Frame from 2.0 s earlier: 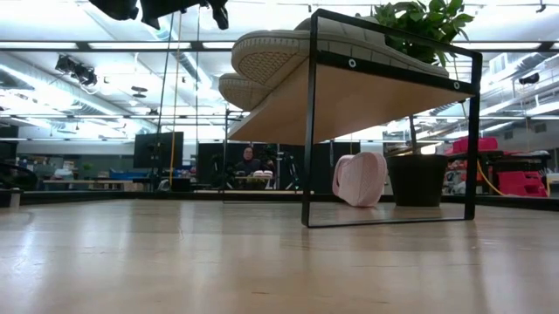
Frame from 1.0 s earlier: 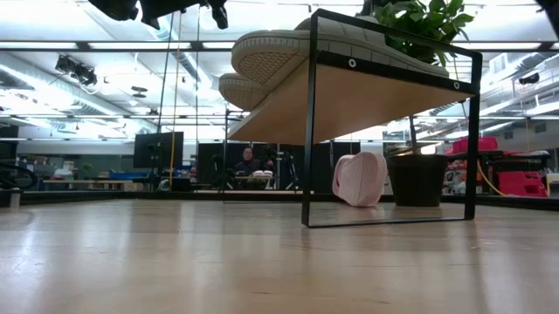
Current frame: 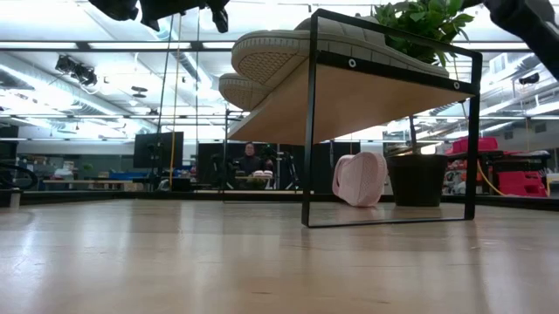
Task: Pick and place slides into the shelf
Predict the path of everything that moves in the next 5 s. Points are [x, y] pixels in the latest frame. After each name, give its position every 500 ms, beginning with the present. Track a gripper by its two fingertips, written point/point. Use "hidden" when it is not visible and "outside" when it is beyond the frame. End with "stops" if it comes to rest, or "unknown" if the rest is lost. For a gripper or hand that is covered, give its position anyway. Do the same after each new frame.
pink slide sandal: hidden hidden hidden hidden hidden [360, 177] [360, 177] [360, 177] [357, 178] [356, 175] [364, 160]
pink slide sandal: [360, 180] [360, 180] [360, 180] [360, 180] [360, 180] [358, 180] [360, 180] [360, 180] [335, 187] [325, 189] [325, 189]
robot's right gripper: [355, 68]/[359, 75] [356, 94]/[360, 100] [357, 126]/[359, 132] [352, 132]/[357, 143] [349, 143]/[356, 155] [341, 150]/[349, 162] [342, 157]/[345, 161] [344, 157]/[345, 159] [342, 152]/[344, 154] [344, 147]/[345, 149] [359, 123]/[360, 124]

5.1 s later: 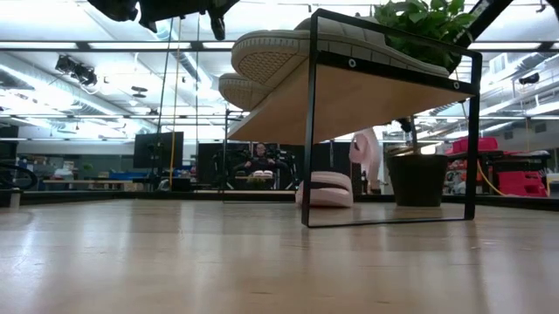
pink slide sandal: [366, 157] [376, 147] [398, 152] [391, 134] hidden hidden [365, 31] [301, 10] [291, 9] [285, 25] [266, 42]
robot's right gripper: [362, 119]/[363, 120] [374, 109]/[376, 110] [393, 118]/[394, 118] [388, 98]/[389, 99] [393, 81]/[395, 82] [386, 51]/[387, 51] outside/[363, 0] outside outside outside [291, 5]/[292, 6]

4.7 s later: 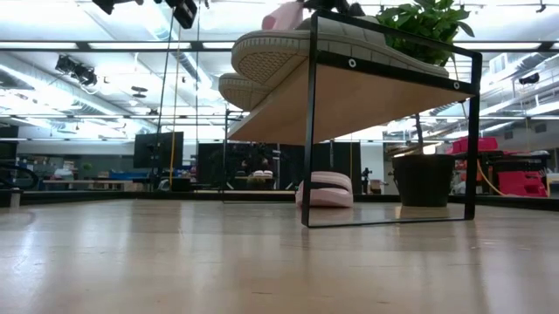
pink slide sandal: [283, 37] [255, 45] [243, 23] [248, 21] [245, 12] [248, 18] [248, 14] [248, 9] [251, 7] [255, 7] [257, 7]
robot's left gripper: outside outside [199, 17]/[190, 6] [204, 37]/[202, 39] [192, 17]/[193, 21] [189, 27]/[189, 30] [197, 20]/[195, 23] [212, 14]/[205, 25] [227, 15]/[222, 25] [236, 5]/[232, 14] [246, 5]/[246, 15]
robot's right gripper: outside [281, 3]/[282, 5] outside outside outside outside outside outside outside outside outside

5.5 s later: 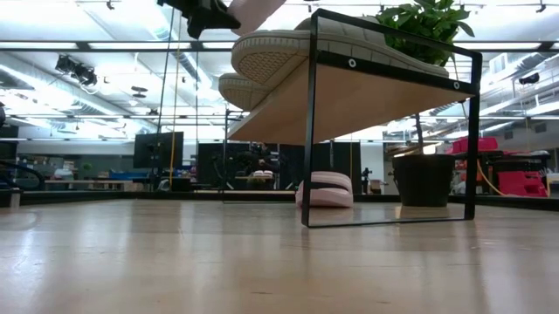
pink slide sandal: [258, 7] [246, 8] [235, 8] [228, 14] [242, 46] [252, 83] [266, 100] [273, 102] stops
robot's left gripper: [238, 18]/[239, 23] [228, 16]/[228, 18] [197, 15]/[198, 17] [185, 23]/[184, 24] [189, 53]/[186, 56] [223, 85]/[220, 88] [233, 106]/[230, 109] [240, 107]/[237, 110] stops

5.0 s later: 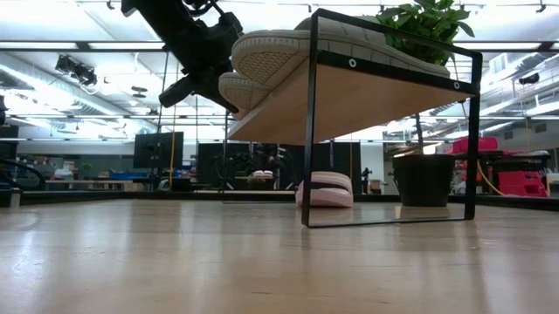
robot's left gripper: [241, 105]/[238, 108] [247, 113]/[244, 116] [246, 110]/[239, 118] [242, 105]/[236, 113] [243, 96]/[233, 107] [244, 93]/[231, 106] [250, 31]/[248, 33] outside outside outside [277, 17]/[283, 4]

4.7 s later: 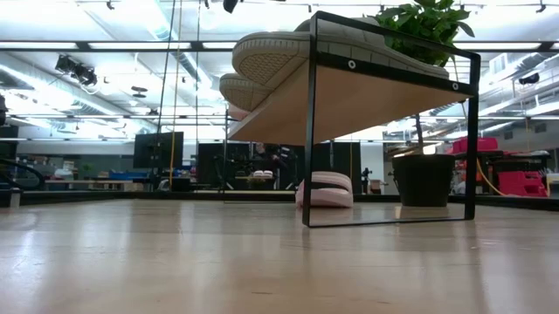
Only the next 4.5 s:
robot's left gripper: outside [266, 34]/[271, 24] [251, 37]/[254, 30] [245, 43]/[246, 37] [245, 44]/[246, 38] [246, 46]/[248, 41] [245, 46]/[247, 41] [245, 47]/[248, 42] [246, 46]/[249, 41] [250, 42]/[252, 37]
robot's right gripper: outside outside outside outside/[386, 5] outside outside outside outside outside outside

